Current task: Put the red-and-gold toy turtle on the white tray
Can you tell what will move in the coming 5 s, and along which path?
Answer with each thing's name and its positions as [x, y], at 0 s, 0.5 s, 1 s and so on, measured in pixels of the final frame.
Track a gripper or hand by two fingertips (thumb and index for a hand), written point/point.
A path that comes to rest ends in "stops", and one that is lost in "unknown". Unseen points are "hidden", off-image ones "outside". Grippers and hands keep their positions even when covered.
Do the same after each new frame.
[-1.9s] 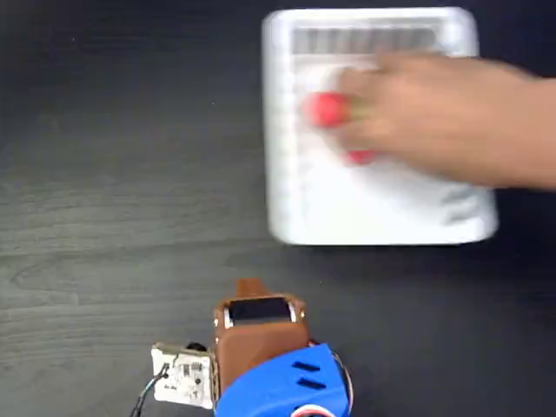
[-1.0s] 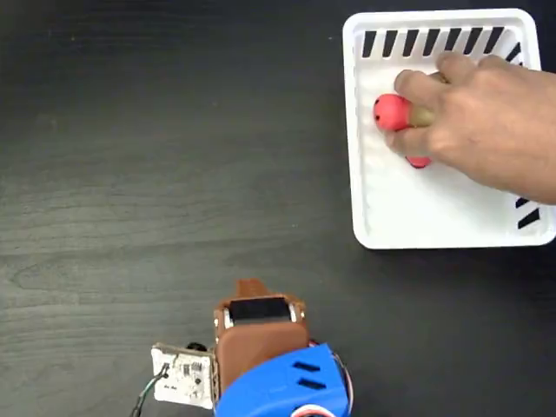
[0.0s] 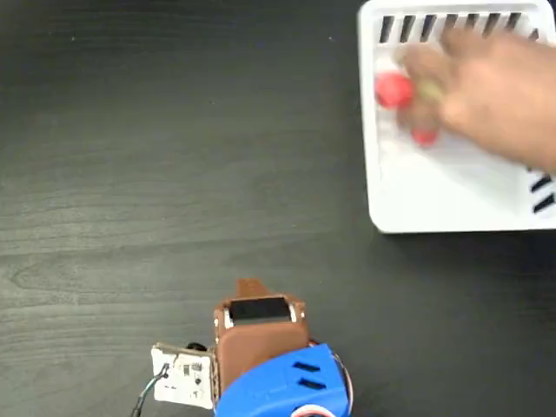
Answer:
red-and-gold toy turtle: [451, 89] [296, 120] [142, 152] [132, 162] [121, 166] [118, 167] [118, 167] [118, 167] [118, 167] [237, 153] [239, 202]
human hand: [402, 116]/[400, 57] [284, 157]/[248, 103] [166, 198]/[95, 149] [176, 184]/[86, 151] [185, 122]/[126, 84] outside outside outside [135, 231]/[79, 170] [246, 190]/[213, 175] [261, 221]/[207, 186]

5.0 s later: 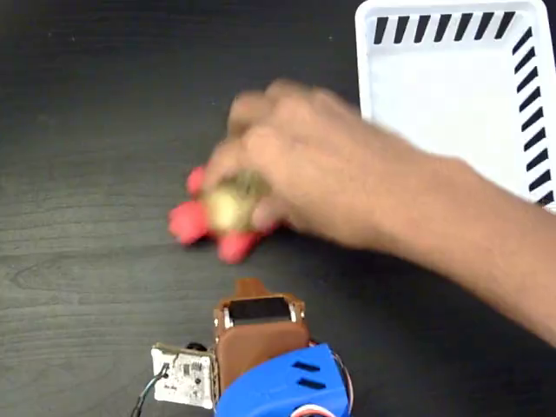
red-and-gold toy turtle: [239, 202] [244, 219] [244, 221] [244, 221] [244, 220] [240, 214] [237, 208] stops
human hand: [261, 221]/[207, 186] [277, 173]/[198, 139] outside outside outside outside outside [478, 351]/[389, 312] outside outside outside

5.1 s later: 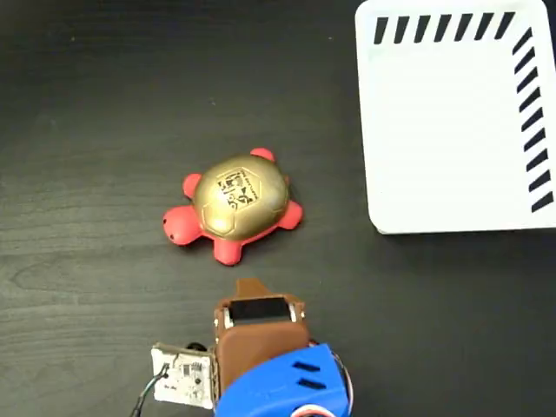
red-and-gold toy turtle: [235, 205] [235, 205] [235, 205] [235, 205] [235, 205] [235, 205] [235, 205] [239, 198] [243, 189] [247, 179] [255, 142]
robot gripper: [252, 281]/[243, 281] [251, 281]/[242, 281] [232, 272]/[224, 269] [238, 209]/[230, 200] [246, 202]/[228, 173] [254, 208]/[225, 157] [262, 215]/[221, 141] [264, 214]/[224, 141] [264, 213]/[228, 144] [266, 210]/[233, 143] [274, 176]/[242, 103]

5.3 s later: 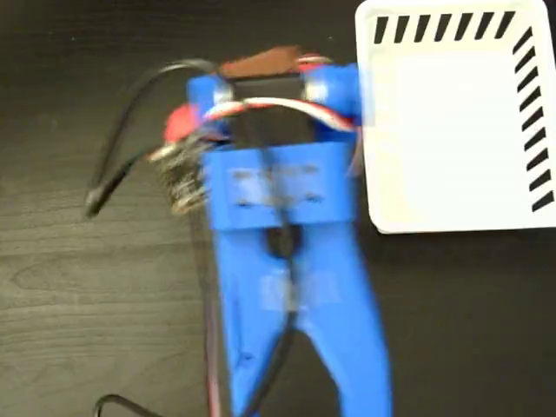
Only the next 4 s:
red-and-gold toy turtle: [259, 123] [351, 112] [444, 101] [457, 92] [461, 95] [457, 101] [453, 105] stops
robot gripper: [278, 158]/[248, 82] [360, 149]/[354, 73] [441, 139]/[461, 65] [453, 130]/[476, 58] [458, 137]/[486, 53] [448, 135]/[475, 46] [433, 112]/[453, 35] [333, 116]/[337, 73] [258, 206]/[252, 193]

